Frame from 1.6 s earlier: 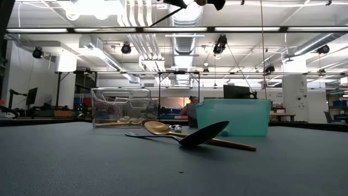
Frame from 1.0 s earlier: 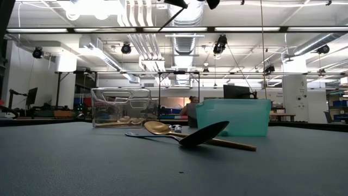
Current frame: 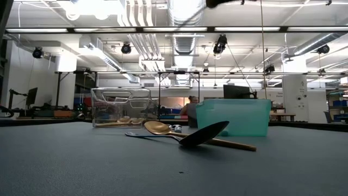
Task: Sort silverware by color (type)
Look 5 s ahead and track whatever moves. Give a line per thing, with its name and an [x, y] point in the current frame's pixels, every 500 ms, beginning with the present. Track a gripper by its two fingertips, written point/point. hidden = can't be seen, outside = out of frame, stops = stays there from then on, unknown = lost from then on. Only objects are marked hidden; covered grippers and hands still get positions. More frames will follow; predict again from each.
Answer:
gold spoon: [193, 16] [193, 15] [194, 16] [195, 19] [195, 20] [195, 20] [194, 19] [193, 18] [182, 27] [169, 39] [157, 56]
robot's left gripper: outside outside [187, 9]/outside [192, 17]/[190, 10] [194, 25]/[193, 20] [195, 21]/[195, 21] [196, 17]/[196, 17] [197, 15]/[197, 15] [193, 17]/[193, 17] [168, 41]/[168, 41] [146, 70]/[147, 70]
robot's right gripper: [211, 5]/[211, 5] outside [213, 9]/[212, 9] [215, 11]/[214, 10] [213, 12]/[212, 12] [213, 13]/[213, 12] [213, 12]/[212, 12] [214, 13]/[208, 10] [213, 10]/[206, 5] [211, 4]/outside [211, 4]/[209, 3]

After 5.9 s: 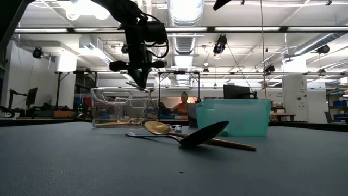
gold spoon: [138, 87] [135, 93] [134, 99] [133, 106] [132, 113] [130, 119] [129, 122] stops
robot's left gripper: [143, 89]/[143, 89] [136, 93]/[136, 93] [139, 100]/[139, 100] [141, 108]/[141, 108] [141, 114]/[141, 114] [140, 115]/[141, 115] [138, 107]/[143, 107] [151, 57]/[155, 56] [127, 21]/[128, 18] [114, 23]/[114, 20] [114, 23]/[115, 20]
robot's right gripper: [214, 11]/[213, 10] [211, 10]/[211, 10] [209, 14]/[209, 14] [209, 14]/[209, 14] [209, 14]/[209, 14] [209, 14]/[209, 14] [209, 14]/[209, 14] [196, 7]/[199, 12] outside/[183, 6] [160, 22]/[168, 32] [168, 82]/[176, 88]

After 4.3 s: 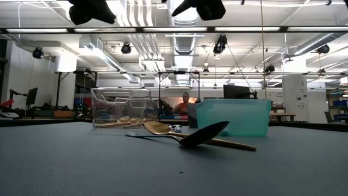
dark blue spoon: [186, 137] [186, 137] [186, 137] [186, 137] [187, 136] [188, 134] [184, 46] [187, 6] hidden hidden hidden
robot's left gripper: [114, 22]/[115, 19] [114, 23]/[115, 20] [116, 23]/[117, 20] [117, 23]/[118, 20] [117, 23]/[118, 20] [117, 23]/[118, 20] [118, 12]/[119, 10] outside outside outside outside
robot's right gripper: [166, 4]/[174, 15] [163, 63]/[172, 70] [171, 101]/[179, 105] [155, 122]/[166, 125] [158, 144]/[167, 144] [160, 140]/[161, 140] [156, 47]/[156, 47] outside outside outside outside

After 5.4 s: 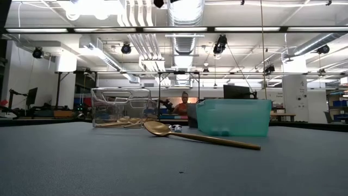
dark blue spoon: hidden hidden hidden hidden hidden [170, 4] [172, 10] [174, 14] [176, 14] [177, 14] [181, 23]
robot's left gripper: outside outside outside outside outside [157, 11]/[157, 11] [160, 19]/[160, 19] [156, 17]/[156, 17] [156, 18]/[156, 18] [156, 20]/[156, 19] [154, 12]/[159, 6]
robot's right gripper: outside outside outside outside outside [199, 2]/[199, 4] [185, 7]/[182, 6] [180, 24]/[177, 21] [178, 21]/[177, 19] [177, 21]/[177, 21] [180, 26]/[180, 26]

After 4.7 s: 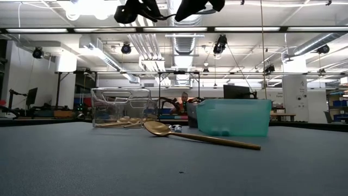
dark blue spoon: [177, 14] [183, 29] [182, 52] [204, 84] [210, 91] [205, 88] [209, 92] [212, 99] [212, 100] hidden hidden
robot's left gripper: [155, 20]/[158, 17] [149, 1]/outside outside outside outside outside stops
robot's right gripper: [177, 21]/[177, 21] [183, 33]/[183, 33] [184, 50]/[184, 50] [210, 89]/[210, 89] [214, 95]/[214, 95] [208, 87]/[208, 87] [215, 100]/[215, 100] [214, 106]/[214, 106] [214, 106]/[214, 106] [217, 112]/[216, 112] [215, 117]/[215, 117]

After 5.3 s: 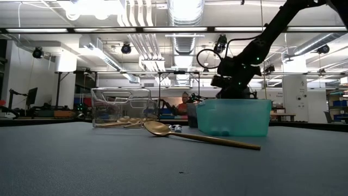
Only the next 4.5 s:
robot's left gripper: outside outside outside outside outside outside outside outside outside [129, 5]/[131, 1]
robot's right gripper: [214, 117]/[214, 117] [212, 115]/[212, 115] [210, 113]/[210, 113] [205, 105]/[205, 105] [205, 109]/[205, 109] [206, 111]/[206, 111] [207, 111]/[206, 111] [207, 98]/[206, 98] [215, 82]/[215, 84] [208, 58]/[210, 61]

